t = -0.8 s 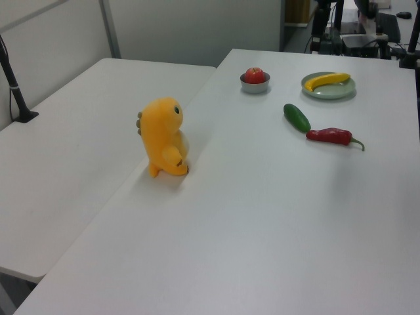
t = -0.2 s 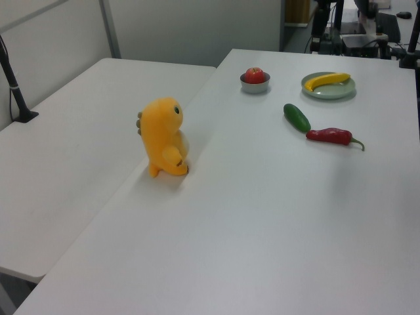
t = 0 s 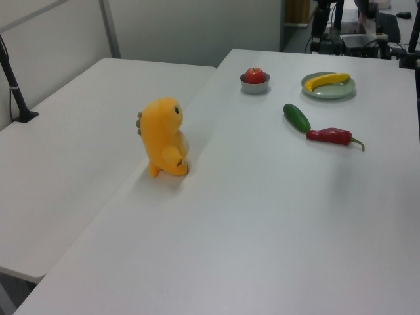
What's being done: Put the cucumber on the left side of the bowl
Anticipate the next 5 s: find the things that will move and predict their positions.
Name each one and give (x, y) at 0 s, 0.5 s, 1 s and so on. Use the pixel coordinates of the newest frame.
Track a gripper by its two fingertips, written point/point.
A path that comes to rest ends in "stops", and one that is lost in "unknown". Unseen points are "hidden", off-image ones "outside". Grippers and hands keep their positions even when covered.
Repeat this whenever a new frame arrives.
green cucumber: (297, 117) (297, 117) (297, 117) (297, 117) (297, 117) (297, 117) (297, 117) (301, 117) (300, 108) (286, 85) (269, 80)
gripper: (319, 41)/(315, 51) (319, 41)/(315, 51) (324, 36)/(319, 46) (312, 46)/(303, 57) (306, 71)/(291, 82) (302, 96)/(284, 106) (303, 106)/(287, 116) (300, 110)/(291, 116) (297, 103)/(288, 108) (285, 77)/(280, 84) (261, 72)/(258, 80)

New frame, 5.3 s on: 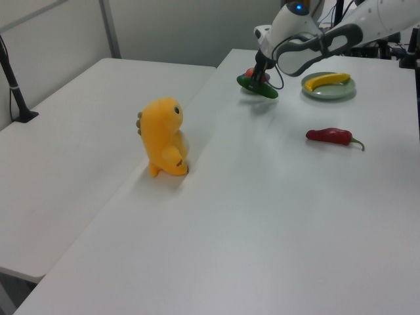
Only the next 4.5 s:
green cucumber: (257, 87) (253, 89) (252, 91) (253, 94) stops
gripper: (252, 80)/(249, 89) (247, 83)/(244, 91) (246, 82)/(244, 92) (246, 76)/(243, 89) (246, 43)/(240, 61) (267, 19)/(259, 34) (305, 17)/(294, 27) (340, 26)/(333, 35) (326, 42)/(317, 53) (315, 39)/(308, 50)

